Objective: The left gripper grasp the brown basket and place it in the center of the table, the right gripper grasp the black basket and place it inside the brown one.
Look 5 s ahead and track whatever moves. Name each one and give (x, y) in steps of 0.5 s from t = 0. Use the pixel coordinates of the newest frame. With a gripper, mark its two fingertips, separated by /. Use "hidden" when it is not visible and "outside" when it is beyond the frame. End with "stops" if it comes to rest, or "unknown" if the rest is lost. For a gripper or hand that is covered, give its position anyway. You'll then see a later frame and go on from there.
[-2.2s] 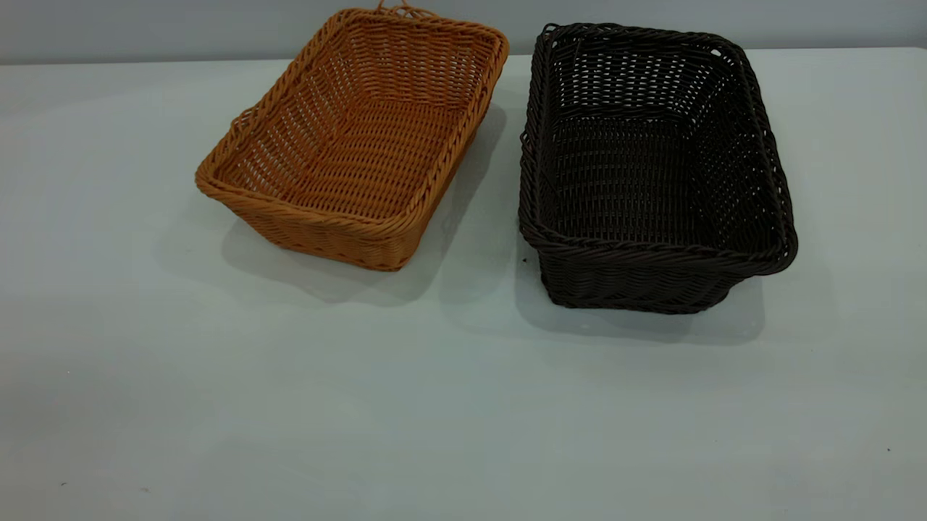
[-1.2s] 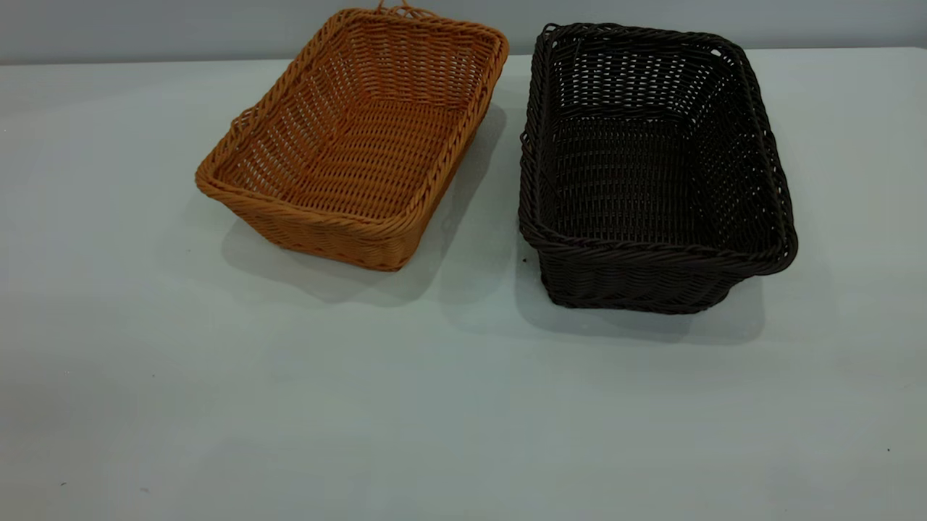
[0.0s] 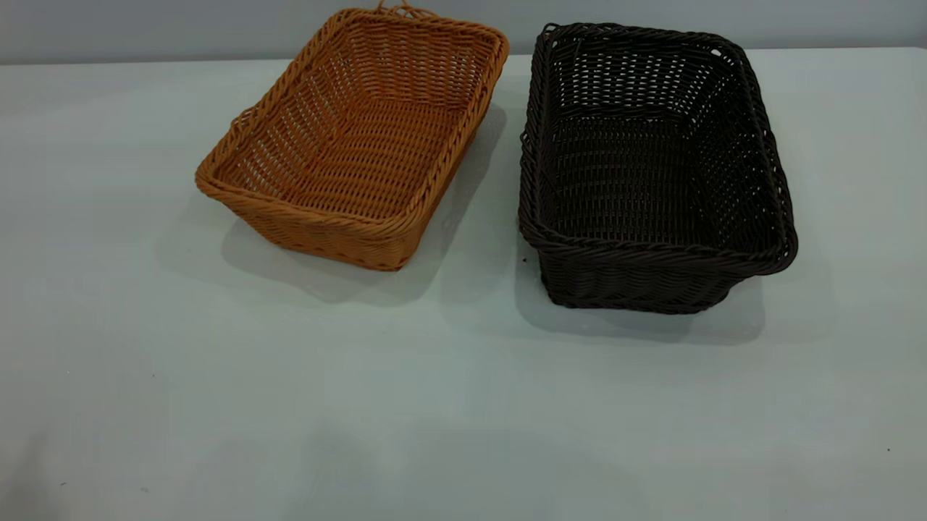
brown wicker basket: (356, 143) (356, 143) (356, 143) (356, 142) (354, 134) (323, 67) (293, 18) (299, 32) (327, 77) (358, 125) (397, 177)
black wicker basket: (650, 169) (650, 169) (650, 169) (650, 169) (650, 169) (650, 169) (651, 168) (678, 141) (772, 61) (837, 3) (827, 5)
robot's left gripper: outside outside (213, 23)/(271, 26) (298, 72)/(347, 78) (332, 117)/(342, 118) outside outside outside outside (438, 61)/(440, 67) (530, 162)/(531, 172)
robot's right gripper: outside outside outside outside outside (644, 159)/(706, 233) (596, 233)/(631, 300) (604, 247)/(634, 298) (747, 168)/(754, 183) outside/(892, 12) outside

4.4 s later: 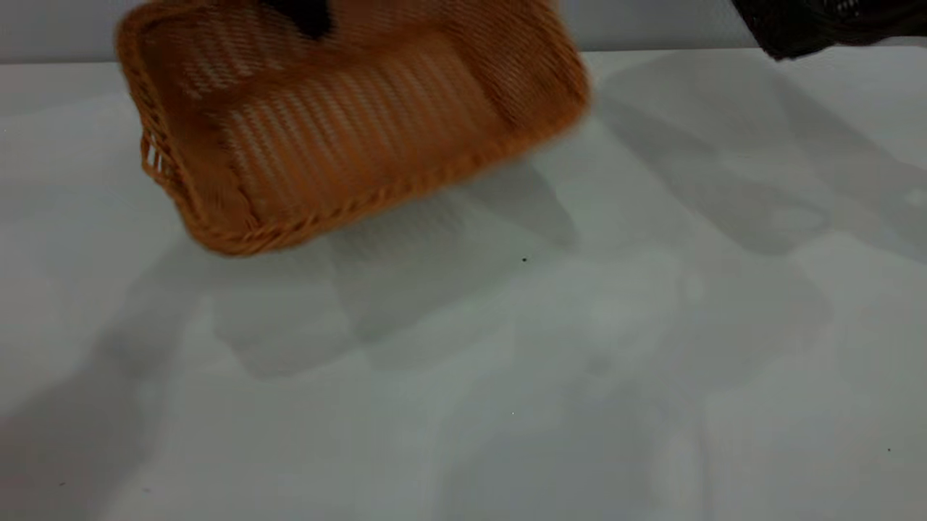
brown wicker basket: (348, 110) (386, 162) (424, 214) (455, 256) (455, 256) (453, 253) (451, 247) stops
black wicker basket: (840, 3) (830, 4) (819, 6) (770, 21) (566, 89) (475, 135) (459, 167) (452, 185) (451, 194) (449, 203) (449, 203)
robot's left gripper: (376, 11)/(380, 16) (524, 151)/(525, 158) (534, 143)/(536, 178) (377, 8)/(408, 41) outside outside outside outside outside outside outside
robot's right gripper: outside/(886, 11) outside outside (861, 27)/(868, 41) (735, 105)/(750, 109) (645, 179)/(660, 180) (629, 211)/(644, 213) (592, 199)/(638, 208) (617, 60)/(680, 57) outside outside

